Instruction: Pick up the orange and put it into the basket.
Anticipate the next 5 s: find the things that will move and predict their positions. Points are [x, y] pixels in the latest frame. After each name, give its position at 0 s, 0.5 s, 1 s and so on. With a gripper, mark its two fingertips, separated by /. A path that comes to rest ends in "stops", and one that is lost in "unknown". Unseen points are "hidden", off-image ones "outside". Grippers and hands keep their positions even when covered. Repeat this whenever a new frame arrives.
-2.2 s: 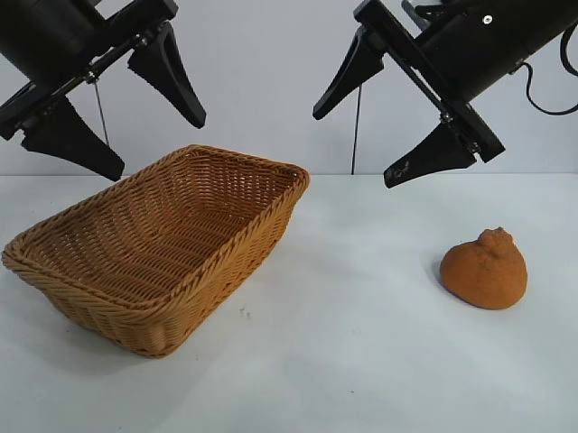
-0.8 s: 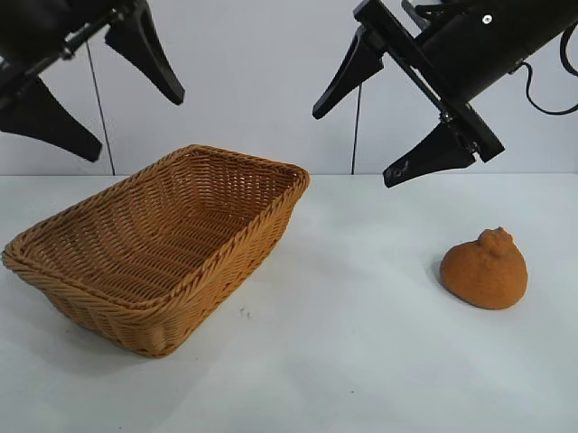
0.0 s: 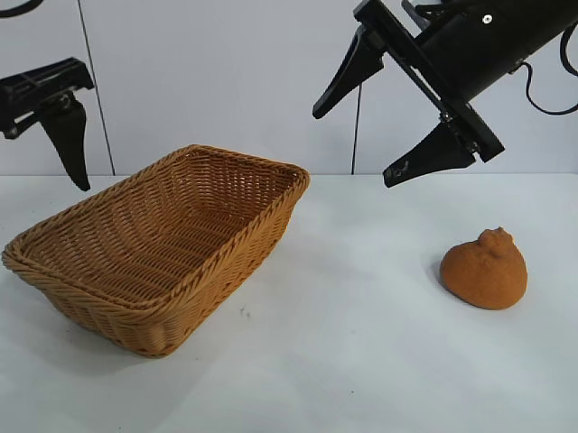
brown wicker basket: [157, 248] [157, 248] [161, 247] [186, 234] [226, 210] [242, 236] [246, 264] stops
robot's left gripper: outside/[66, 203] [32, 305]/[95, 264] [68, 344]/[119, 300] [96, 313]/[103, 307] [110, 242]/[118, 240] [117, 236]/[124, 234] [130, 277]/[138, 275] [102, 288]/[157, 274] [27, 158]/[85, 161] outside outside

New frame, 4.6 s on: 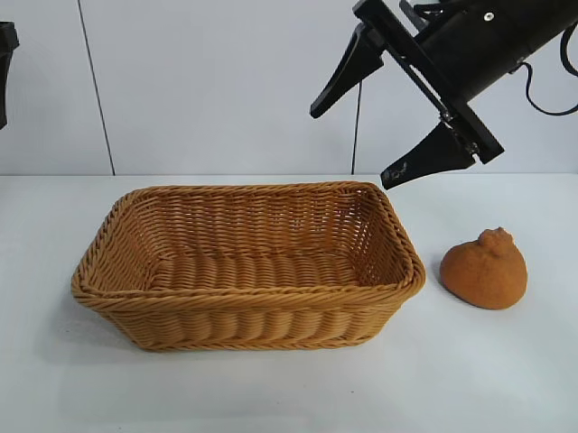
orange with knobby top: [484, 271] [484, 271] [484, 271] [484, 271] [484, 271] [486, 271] [488, 270] [484, 209] [475, 123] [321, 127] [256, 214]
robot's right gripper: [328, 137]/[371, 178] [328, 137]/[371, 178] [324, 109]/[367, 152] [425, 98]/[480, 111] [510, 103]/[568, 113] [492, 229]/[548, 239] [501, 282]/[517, 285] [525, 188]/[527, 188] [526, 122]/[528, 123] [319, 117]/[321, 117] [257, 251]/[259, 251]

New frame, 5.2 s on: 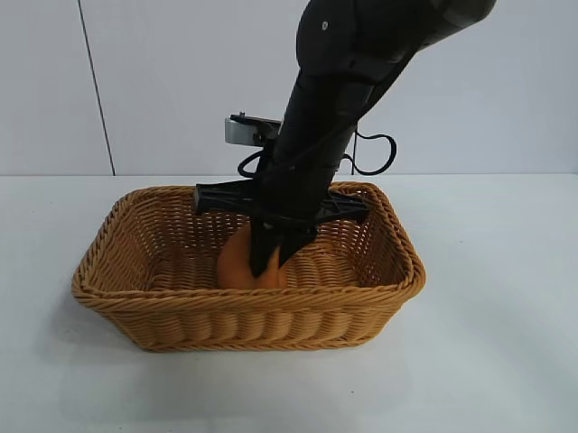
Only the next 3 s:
robot's right gripper: [260, 279]/[263, 278] [237, 200]/[294, 195] [271, 107]/[328, 109] [477, 92]/[532, 95] [559, 145]/outside outside outside

